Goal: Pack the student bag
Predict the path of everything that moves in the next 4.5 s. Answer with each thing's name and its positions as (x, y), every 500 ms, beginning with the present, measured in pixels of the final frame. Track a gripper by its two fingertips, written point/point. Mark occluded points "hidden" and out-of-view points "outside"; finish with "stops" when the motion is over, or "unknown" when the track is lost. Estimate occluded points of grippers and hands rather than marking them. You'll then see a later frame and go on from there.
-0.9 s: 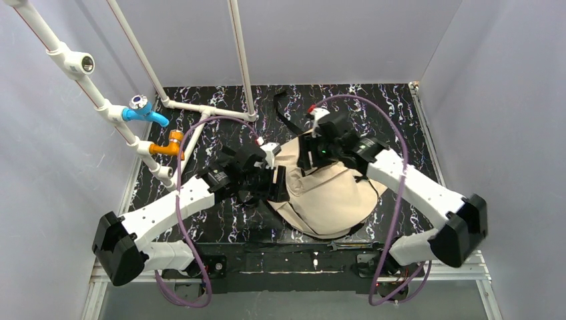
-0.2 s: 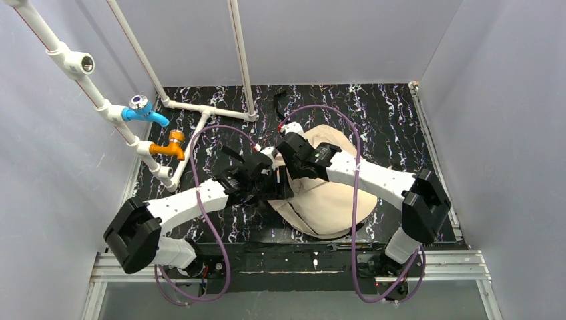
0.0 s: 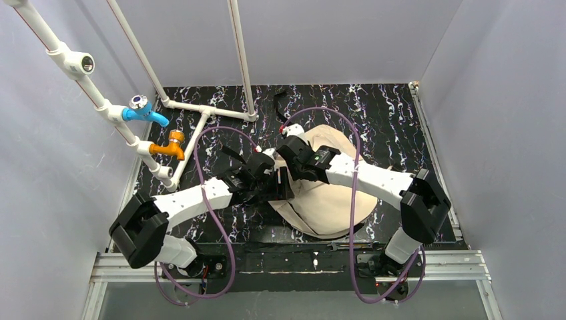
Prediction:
robot's left gripper: (278, 197)/(293, 196) (279, 200)/(293, 198) (285, 192)/(300, 191) (292, 188)/(303, 187) (292, 187)/(295, 187) (290, 187)/(292, 187) (279, 183)/(292, 182) (270, 160)/(287, 171) (176, 164)/(195, 191) (156, 163)/(181, 184)
robot's right gripper: (297, 171)/(307, 167) (304, 172)/(304, 172) (304, 167)/(304, 167) (303, 170)/(303, 170) (313, 168)/(313, 168) (348, 151)/(348, 151) (357, 132)/(374, 135) (362, 121)/(389, 125) (395, 120)/(425, 127) (409, 123)/(440, 133)

